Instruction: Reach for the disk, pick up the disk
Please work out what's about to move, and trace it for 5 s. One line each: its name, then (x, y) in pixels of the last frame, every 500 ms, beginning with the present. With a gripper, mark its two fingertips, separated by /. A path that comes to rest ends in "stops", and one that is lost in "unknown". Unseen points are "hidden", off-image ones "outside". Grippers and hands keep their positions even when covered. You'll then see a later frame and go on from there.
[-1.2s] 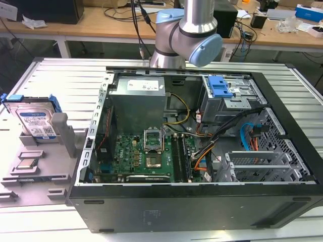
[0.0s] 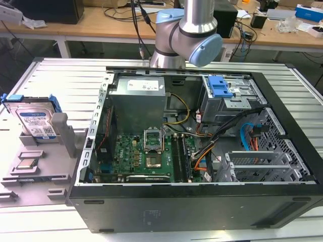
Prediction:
gripper: (1, 102)/(1, 102) (1, 102)/(1, 102) (1, 102)/(1, 102) (1, 102)/(1, 102) (1, 102)/(1, 102) (1, 102)/(1, 103) (5, 99)/outside (6, 96)/outside (10, 91)/outside (12, 87)/(2, 98) (15, 87)/(5, 98)

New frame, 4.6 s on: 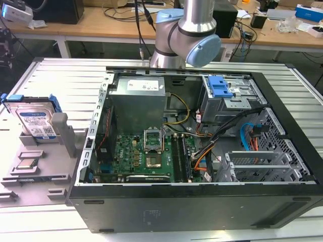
gripper: (13, 87)/(3, 98) (16, 88)/(6, 99) (18, 90)/(8, 101) (19, 91)/(9, 102) (20, 93)/(11, 104) (21, 95)/(12, 106) (21, 98)/(13, 109) (25, 101)/(17, 112) (28, 105)/(20, 116) (30, 109)/(23, 120) (30, 110)/(23, 121)

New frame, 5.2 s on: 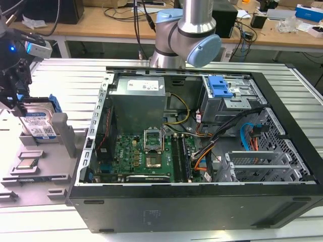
hard disk in blue caddy: (37, 119) (37, 119) (37, 118) (37, 118) (37, 118) (37, 118) (37, 118) (37, 116) (36, 114) (35, 111) (34, 109)
gripper: (32, 110)/(25, 121) (33, 110)/(26, 121) (32, 110)/(25, 121) (31, 111)/(26, 120) (31, 112)/(27, 120) (31, 112)/(27, 120) (31, 112)/(27, 120) (31, 111)/(26, 119) (30, 109)/(25, 116) (28, 106)/(23, 114) (27, 103)/(22, 111)

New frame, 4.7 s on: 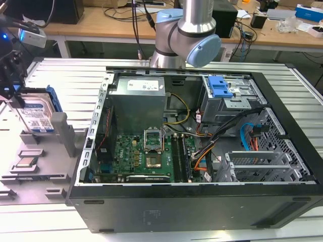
hard disk in blue caddy: (34, 110) (33, 108) (32, 105) (31, 103) (31, 101) (30, 100) (30, 98) (29, 96) (28, 92) (27, 88) (25, 84)
gripper: (28, 105)/(23, 112) (26, 101)/(21, 109) (25, 99)/(20, 107) (24, 97)/(19, 104) (23, 95)/(18, 103) (23, 94)/(17, 102) (22, 93)/(17, 100) (20, 88)/(14, 96) (18, 85)/(12, 92) (16, 81)/(10, 89) (12, 75)/(6, 83)

